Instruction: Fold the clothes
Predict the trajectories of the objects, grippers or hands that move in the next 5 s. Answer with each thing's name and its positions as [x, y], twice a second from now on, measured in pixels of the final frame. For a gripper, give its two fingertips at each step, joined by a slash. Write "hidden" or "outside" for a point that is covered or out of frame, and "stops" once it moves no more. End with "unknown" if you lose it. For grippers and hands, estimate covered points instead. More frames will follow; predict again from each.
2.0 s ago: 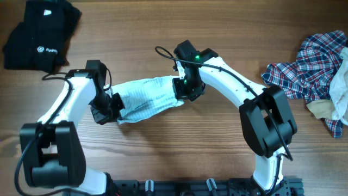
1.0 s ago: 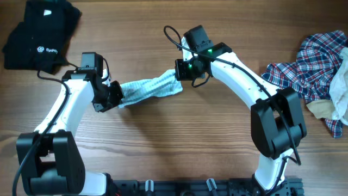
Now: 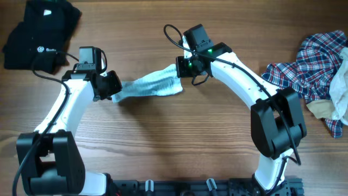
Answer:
light blue striped garment: [150, 85] [148, 85] [148, 85] [149, 85] [150, 85] [150, 90] [152, 98] [158, 103] [157, 104] [157, 103] [154, 100]
robot's left gripper: [111, 90]/[118, 87] [109, 95]/[119, 90] [112, 103]/[123, 98] [114, 97]/[124, 92] [122, 97]/[122, 97] [120, 104]/[120, 104] [120, 116]/[120, 116] [127, 128]/[127, 128] [131, 130]/[131, 129] [131, 128]/[131, 128] [132, 118]/[132, 118]
robot's right gripper: [179, 71]/[179, 71] [179, 71]/[179, 71] [179, 72]/[179, 72] [180, 73]/[180, 73] [180, 73]/[180, 73] [184, 80]/[184, 80] [187, 88]/[187, 88] [193, 90]/[193, 90] [192, 82]/[192, 82] [191, 81]/[191, 81] [190, 75]/[190, 75]

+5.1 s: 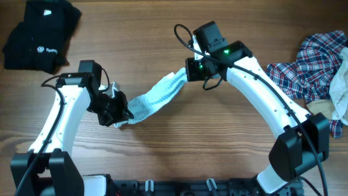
light blue striped garment: [153, 99] [161, 84] [169, 72] [175, 71] [175, 70] [175, 70] [177, 66] [197, 69] [183, 71] [170, 74] [158, 76]
robot's left gripper: [132, 117]/[132, 117] [127, 90]/[127, 90] [144, 82]/[144, 82] [153, 74]/[153, 74] [173, 77]/[173, 77] [151, 73]/[151, 73] [155, 72]/[155, 72] [182, 74]/[183, 74] [173, 77]/[173, 77] [135, 74]/[135, 74] [130, 76]/[131, 76]
robot's right gripper: [190, 73]/[190, 73] [207, 55]/[207, 55] [216, 54]/[216, 54] [225, 54]/[225, 54] [232, 54]/[232, 54] [227, 54]/[227, 54] [225, 50]/[225, 50] [245, 52]/[245, 52] [239, 52]/[240, 52] [202, 56]/[202, 56] [197, 58]/[197, 58]

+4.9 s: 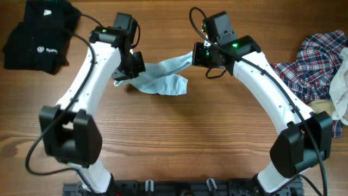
light blue striped garment: [159, 76] [153, 73] [154, 76] [157, 77] [160, 78] [161, 79] [161, 79] [156, 78] [151, 76] [147, 75] [136, 75]
robot's left gripper: [133, 76]/[133, 76] [117, 65]/[119, 65] [119, 69]/[121, 69] [123, 71]/[133, 68] [128, 76]/[137, 74] [132, 77]/[139, 75] [136, 77]/[136, 77] [132, 71]/[132, 71] [119, 70]/[119, 70] [127, 61]/[127, 61] [113, 58]/[114, 58]
robot's right gripper: [197, 58]/[197, 58] [196, 66]/[196, 66] [187, 76]/[187, 76] [181, 81]/[198, 82] [186, 81]/[208, 82] [186, 82]/[208, 83] [194, 80]/[215, 82] stops

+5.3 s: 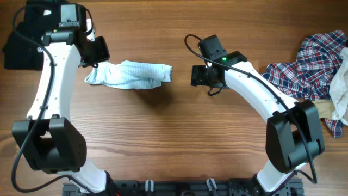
light blue striped garment: [129, 75] [129, 75] [129, 75] [129, 75] [129, 75] [127, 76] [122, 78] [127, 69] [158, 54] [183, 47] [180, 34]
robot's left gripper: [95, 59]/[106, 56] [100, 71]/[114, 66] [100, 73]/[114, 69] [96, 80]/[109, 76] [101, 80]/[108, 78] [102, 81]/[103, 81] [90, 82]/[90, 82] [110, 70]/[111, 70] [163, 27]/[163, 27] [184, 22]/[184, 22] outside
robot's right gripper: [195, 80]/[217, 82] [195, 80]/[217, 82] [195, 80]/[217, 82] [195, 80]/[217, 81] [195, 80]/[217, 81] [195, 80]/[217, 81] [195, 80]/[217, 81] [203, 77]/[226, 80] [206, 73]/[227, 79] [197, 48]/[205, 62] [198, 31]/[201, 52]

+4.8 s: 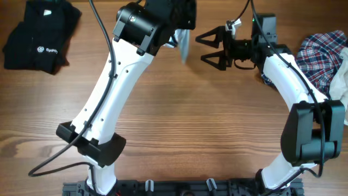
light blue striped garment: [178, 37] [183, 28] [179, 27] [172, 35] [202, 60] [198, 81] [163, 40] [198, 67] [204, 82] [183, 79] [173, 78]
robot's left gripper: [182, 5]/[182, 5] outside outside [169, 7]/[170, 7] [235, 61]/[235, 61] [197, 50]/[197, 50] [158, 9]/[158, 9] [220, 58]/[222, 59] [180, 83]/[185, 84] [141, 66]/[145, 66] [140, 64]/[166, 66]
robot's right gripper: [197, 39]/[202, 57] [199, 22]/[200, 44] [206, 13]/[205, 35] [265, 27]/[264, 45] [262, 33]/[264, 49] [262, 34]/[264, 50] [261, 36]/[263, 52] stops

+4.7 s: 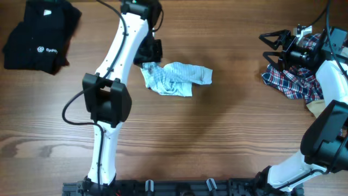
light blue striped garment: [175, 78] [172, 77] [172, 77] [172, 77] [173, 78] [173, 77] [158, 56] [170, 50] [187, 62] [202, 77] [206, 79]
robot's left gripper: [143, 67]/[156, 66] [132, 68]/[158, 67] [127, 68]/[148, 64] [124, 68]/[141, 64] [129, 71]/[141, 68] [148, 68]/[148, 68] [148, 29]/[148, 29] [161, 20]/[161, 20] [200, 14]/[200, 14] [145, 48]/[173, 41] [166, 44]/[189, 44]
robot's right gripper: [260, 38]/[263, 53] [260, 39]/[263, 55] [260, 40]/[263, 55] [219, 71]/[237, 77] [207, 79]/[229, 81] [207, 78]/[229, 81] [210, 76]/[232, 79] [217, 73]/[240, 80] [262, 69]/[281, 86] [267, 69]/[283, 87] [262, 67]/[278, 84]

